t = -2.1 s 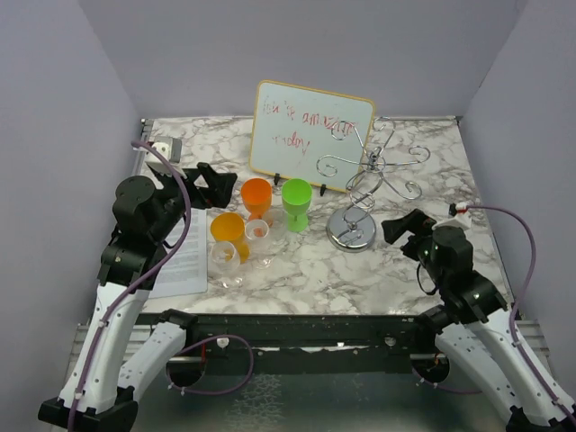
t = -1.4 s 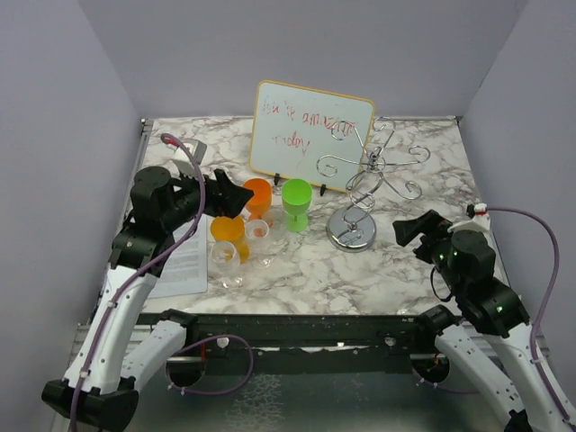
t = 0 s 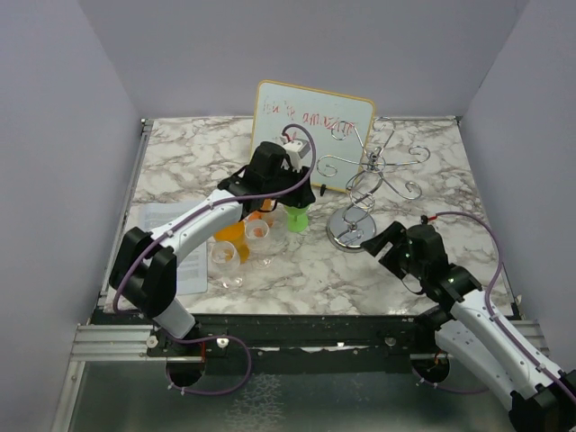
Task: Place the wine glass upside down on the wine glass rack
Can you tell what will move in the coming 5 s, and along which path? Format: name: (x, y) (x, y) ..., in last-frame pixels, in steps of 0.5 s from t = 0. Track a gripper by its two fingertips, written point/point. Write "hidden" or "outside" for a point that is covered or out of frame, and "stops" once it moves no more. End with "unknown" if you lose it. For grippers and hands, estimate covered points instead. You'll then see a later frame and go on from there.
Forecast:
green wine glass: (296, 203) (303, 205) (293, 173) (275, 125) (316, 86) (383, 100) (393, 108) (383, 109) (380, 108) (382, 112) (384, 151)
robot's left gripper: (304, 195)/(315, 199) (315, 194)/(315, 194) (298, 174)/(298, 174) (262, 125)/(262, 125) (308, 73)/(308, 73) (364, 92)/(364, 92) (369, 108)/(369, 108) (358, 116)/(358, 116) (357, 118)/(357, 118) (358, 128)/(358, 128) (323, 146)/(335, 161)
robot's right gripper: (364, 243)/(381, 258) (369, 233)/(384, 249) (384, 218)/(399, 237) (403, 190)/(418, 206) (406, 151)/(415, 162) (409, 116)/(404, 128) (414, 101)/(405, 108) (410, 102)/(409, 102) (406, 97)/(402, 100) (401, 96)/(400, 97) (412, 116)/(412, 116)

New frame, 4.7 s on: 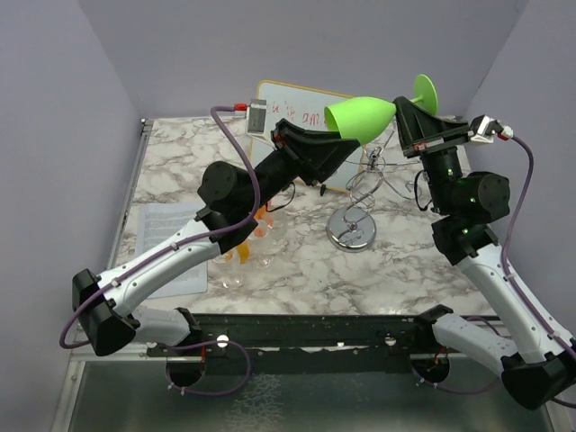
green wine glass: (378, 114) (387, 170) (388, 210) (384, 223) (382, 221) (384, 217) (383, 203) (376, 194) (362, 196) (352, 193) (344, 196)
robot's left gripper: (353, 133)/(357, 138) (308, 150)/(323, 167) (316, 166)/(340, 184) (349, 186)/(366, 199) (370, 194)/(377, 195) (379, 202)/(379, 202) (378, 197)/(378, 197) (372, 183)/(372, 183) (361, 183)/(361, 183) (353, 179)/(353, 179) (345, 187)/(345, 187)
robot's right gripper: (398, 99)/(398, 99) (418, 135)/(418, 135) (395, 198)/(396, 198) (384, 206)/(384, 206) (380, 207)/(380, 207) (379, 207)/(379, 207) (378, 222)/(392, 205) (384, 237)/(401, 218) (392, 229)/(411, 213) (404, 217)/(425, 205) (416, 207)/(438, 201)

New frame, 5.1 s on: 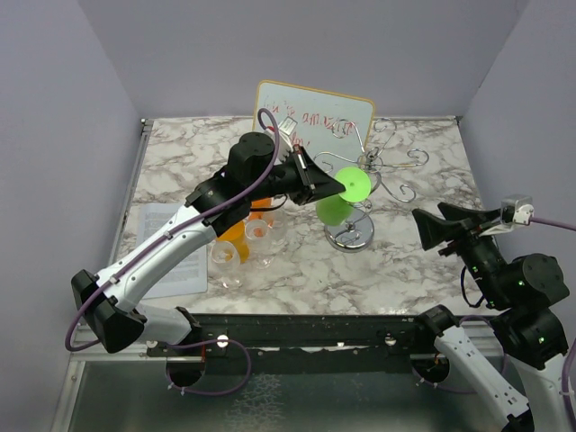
green wine glass: (342, 197) (346, 208) (344, 222) (350, 220) (352, 218) stops
clear wine glass: (258, 241) (258, 241) (258, 241) (258, 241) (258, 241) (258, 241) (258, 241) (265, 244) (273, 247) (296, 256) (334, 263)
robot's left gripper: (344, 187)/(344, 187) (348, 198)/(348, 198) (349, 203)/(355, 200) (342, 204)/(359, 200) (286, 192)/(311, 198) (252, 204)/(277, 209) (260, 217)/(273, 219) (267, 235)/(273, 236) (275, 244)/(275, 244) (295, 256)/(295, 256) (328, 273)/(328, 273)
robot's right gripper: (417, 207)/(439, 201) (425, 201)/(449, 199) (429, 200)/(452, 200) (430, 202)/(453, 203) (438, 216)/(456, 222) (424, 236)/(436, 247) (413, 241)/(425, 254) (410, 244)/(421, 257) (401, 243)/(411, 257) (388, 252)/(391, 269) (378, 249)/(382, 269)

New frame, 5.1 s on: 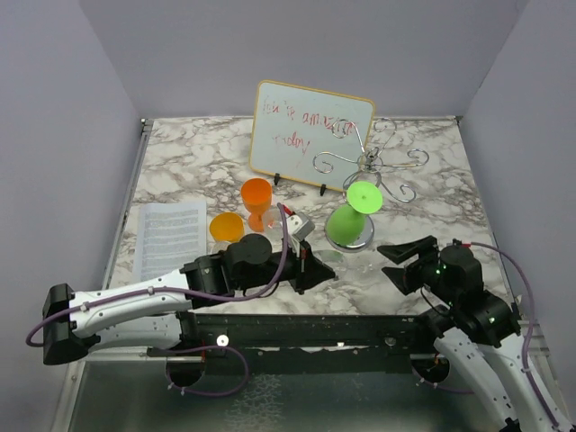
clear wine glass: (343, 265) (355, 259) (364, 253) (368, 249) (370, 248) (373, 247) (376, 247) (406, 228) (415, 208) (397, 203) (390, 208)
robot's left gripper: (334, 272)/(334, 272) (355, 270)/(355, 270) (365, 266)/(365, 266) (366, 264)/(366, 264) (366, 262)/(366, 262) (364, 259)/(371, 267) (341, 248)/(363, 272) (334, 227)/(361, 252) (320, 182)/(351, 199) (310, 169)/(340, 179) (303, 170)/(333, 175)
robot's right gripper: (381, 247)/(384, 267) (386, 245)/(393, 263) (379, 238)/(380, 253) (368, 239)/(368, 246) (368, 237)/(368, 245) (370, 238)/(370, 242) (386, 229)/(387, 231) (413, 209)/(416, 210) (414, 194)/(418, 194) (398, 190)/(401, 190) (392, 194)/(395, 192)

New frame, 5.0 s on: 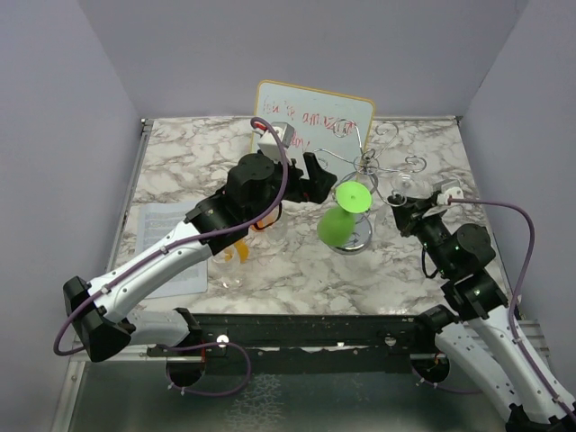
green wine glass: (343, 215) (336, 215) (328, 218) (329, 215) (327, 215) (326, 216) (327, 216) (334, 219) (336, 216) (331, 219) (331, 218)
clear wine glass: (390, 208) (382, 212) (375, 214) (372, 219) (372, 222) (367, 228) (367, 232) (374, 229) stops
robot's left gripper: (304, 171)/(335, 176) (309, 173)/(338, 179) (313, 176)/(341, 182) (313, 176)/(341, 182) (313, 176)/(340, 181) (313, 176)/(341, 181) (313, 176)/(341, 181) (312, 176)/(340, 182) (303, 170)/(332, 175) (283, 165)/(315, 170) (266, 187)/(290, 188)
robot's right gripper: (391, 196)/(394, 194) (381, 201)/(384, 199) (372, 205)/(375, 204) (375, 211)/(378, 209) (364, 214)/(367, 211) (359, 217)/(361, 215) (361, 224)/(363, 221) (371, 217)/(373, 215) (364, 220)/(379, 211) (388, 227)/(408, 216) (426, 228)/(445, 221)

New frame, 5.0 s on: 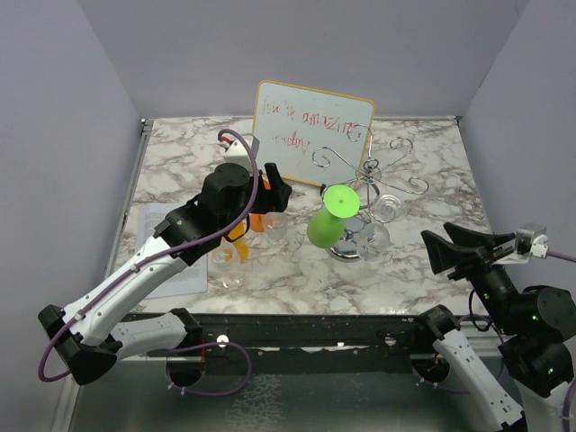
orange wine glass: (256, 202) (256, 202) (256, 200) (256, 194) (229, 138) (231, 97) (236, 97) (239, 97) (241, 102) (249, 102) (258, 99)
robot's left gripper: (266, 187)/(290, 188) (261, 184)/(282, 183) (270, 186)/(277, 186) (265, 179)/(265, 179) (229, 131)/(229, 131) (219, 99)/(219, 99) (219, 102)/(219, 102) (219, 109)/(219, 109) (207, 112)/(222, 109) (180, 128)/(213, 115) (194, 105)/(234, 94)
robot's right gripper: (425, 228)/(445, 221) (430, 206)/(448, 201) (414, 180)/(432, 174) (402, 158)/(417, 153) (370, 123)/(380, 124) (299, 110)/(309, 113) (256, 88)/(264, 103) (254, 77)/(255, 83) (257, 77)/(257, 78) (261, 74)/(261, 74) (265, 77)/(266, 76)

